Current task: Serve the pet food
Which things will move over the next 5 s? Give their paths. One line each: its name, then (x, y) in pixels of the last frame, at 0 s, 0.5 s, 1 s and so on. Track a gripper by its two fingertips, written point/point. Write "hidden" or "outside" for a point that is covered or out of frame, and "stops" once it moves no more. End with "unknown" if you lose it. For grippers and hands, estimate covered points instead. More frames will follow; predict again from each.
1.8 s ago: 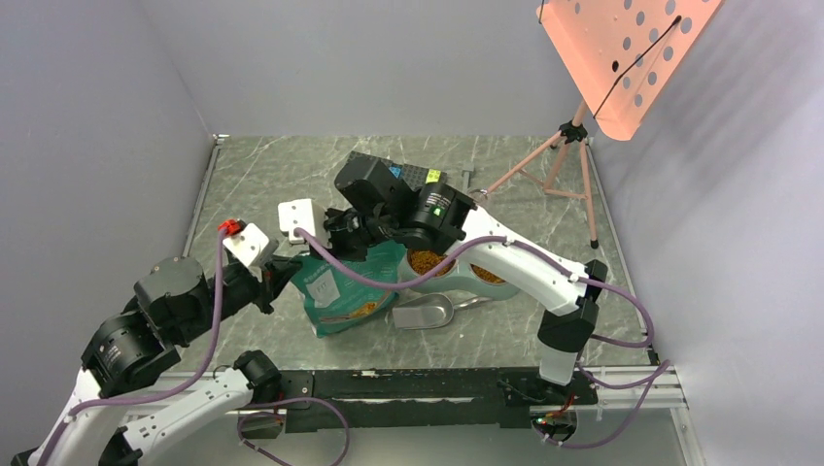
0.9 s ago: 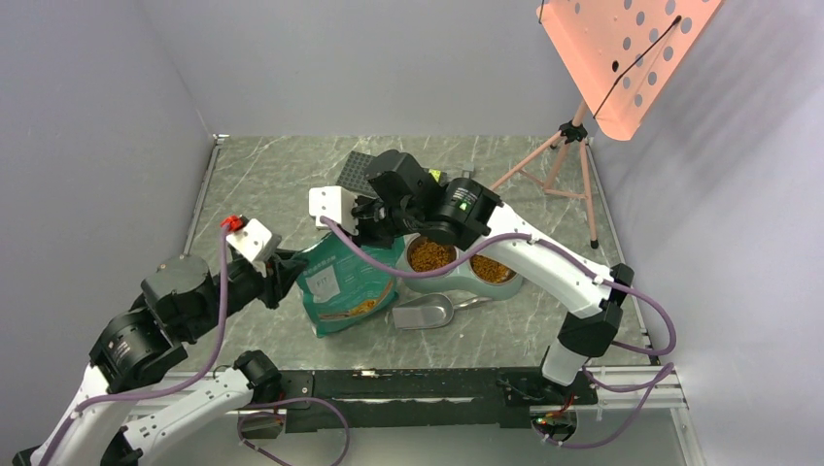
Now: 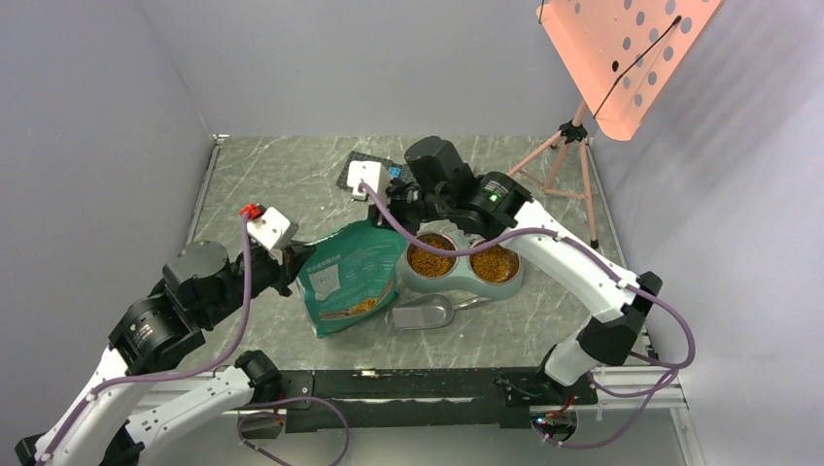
robot's left gripper: (314, 246)/(314, 246) (314, 247)/(314, 247) (312, 253)/(312, 253) (311, 252)/(311, 252) (311, 248)/(311, 248) (311, 246)/(311, 246) (311, 244)/(311, 244) (311, 246)/(311, 246) (306, 256)/(307, 257) (316, 228)/(337, 247) (342, 228)/(342, 228)
robot's right gripper: (376, 223)/(377, 216) (387, 215)/(387, 215) (350, 242)/(353, 213) (325, 239)/(325, 239) (343, 227)/(343, 227) (359, 216)/(359, 216) (377, 209)/(377, 209) (395, 204)/(397, 198) (395, 226)/(407, 180) (366, 217)/(372, 190) (367, 211)/(367, 211)

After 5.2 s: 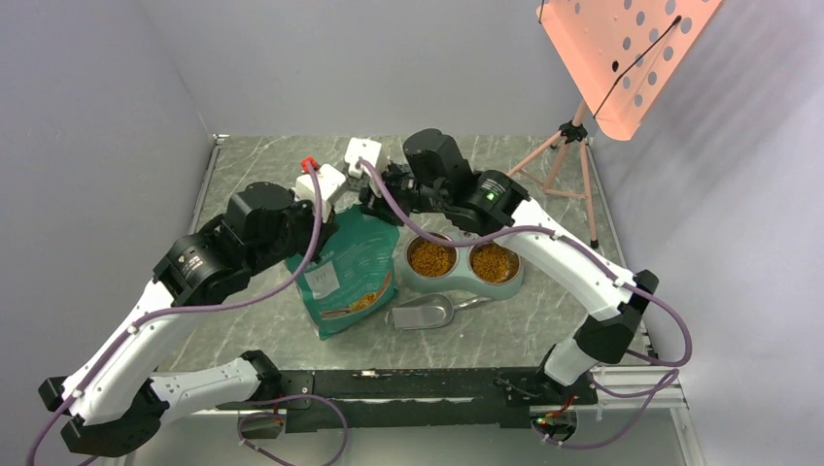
teal dog food bag: (348, 273) (317, 269) (294, 270) (289, 273) (288, 273) (291, 265) (295, 257) (312, 246) (321, 250) (319, 252) (316, 261)
robot's left gripper: (336, 226)/(336, 226) (299, 220)/(299, 220) (269, 215)/(269, 215) (259, 214)/(259, 214) (257, 211)/(257, 211) (272, 204)/(272, 204) (238, 150)/(238, 150) (200, 163)/(229, 141) (273, 169)/(300, 149) (286, 172)/(305, 157) (280, 172)/(280, 172)
robot's right gripper: (363, 210)/(366, 200) (366, 201)/(402, 177) (309, 263)/(341, 226) (275, 247)/(300, 216) (273, 228)/(273, 228) (290, 231)/(290, 231) (302, 240)/(302, 240) (332, 220)/(332, 220) (333, 223)/(333, 223) (330, 224)/(330, 224) (324, 224)/(324, 224)

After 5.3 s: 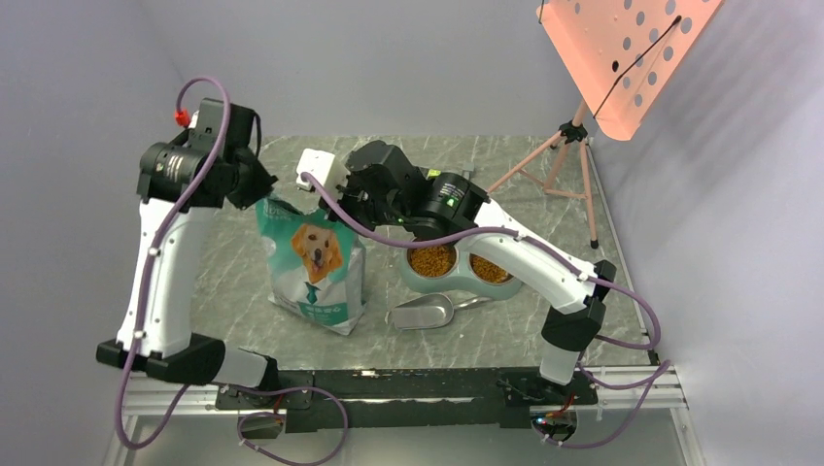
teal dog food bag: (314, 266) (308, 272) (304, 275) (302, 276) (300, 277) (299, 278) (302, 275) (306, 273) (307, 273) (310, 274) (316, 270)
robot's left gripper: (268, 192)/(268, 192) (253, 212)/(253, 212) (246, 218)/(246, 218) (241, 220)/(241, 220) (240, 222)/(240, 222) (238, 224)/(238, 224) (218, 232)/(233, 203) (253, 227)/(265, 194) (269, 226)/(272, 215) (273, 214)/(273, 214) (290, 211)/(290, 211)
robot's right gripper: (337, 214)/(337, 214) (285, 241)/(295, 204) (279, 233)/(286, 210) (287, 236)/(288, 232) (302, 239)/(303, 236) (324, 244)/(326, 239) (332, 265)/(347, 223) (309, 241)/(327, 200) (282, 242)/(285, 231) (294, 225)/(294, 225) (313, 220)/(313, 219)

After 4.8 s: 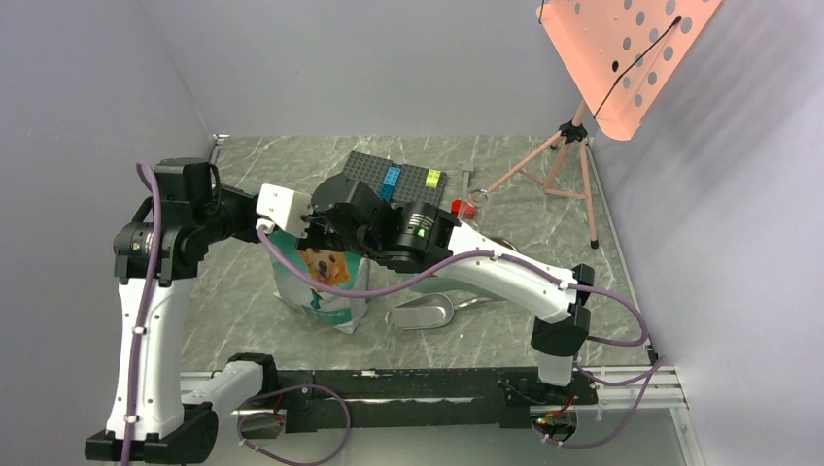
robot's left gripper: (291, 208)/(291, 208) (279, 213)/(279, 213) (269, 218)/(269, 218) (266, 218)/(266, 218) (265, 217)/(265, 217) (268, 217)/(268, 217) (269, 217)/(269, 217) (268, 217)/(268, 217) (260, 219)/(260, 219) (257, 217)/(257, 217) (245, 214)/(248, 193)
robot's right gripper: (314, 218)/(314, 218) (294, 218)/(299, 206) (283, 220)/(285, 215) (293, 225)/(296, 216) (302, 222)/(304, 218) (314, 220)/(314, 220) (325, 219)/(325, 219) (336, 218)/(338, 215) (345, 228)/(358, 207) (331, 230)/(347, 198) (316, 229)/(329, 197)

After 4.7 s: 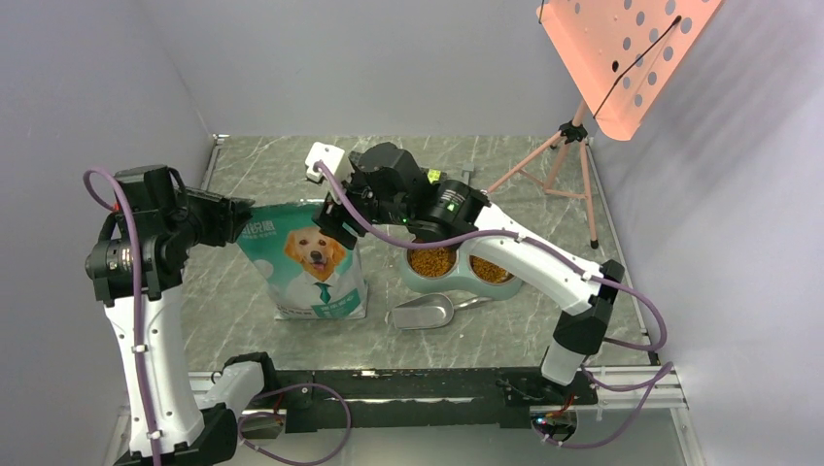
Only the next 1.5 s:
robot's left gripper: (249, 213)/(250, 202) (243, 217)/(247, 187) (212, 199)/(228, 166) (171, 163)/(214, 147)
robot's right gripper: (321, 230)/(336, 199) (315, 224)/(329, 191) (361, 185)/(399, 151) (510, 180)/(564, 181)

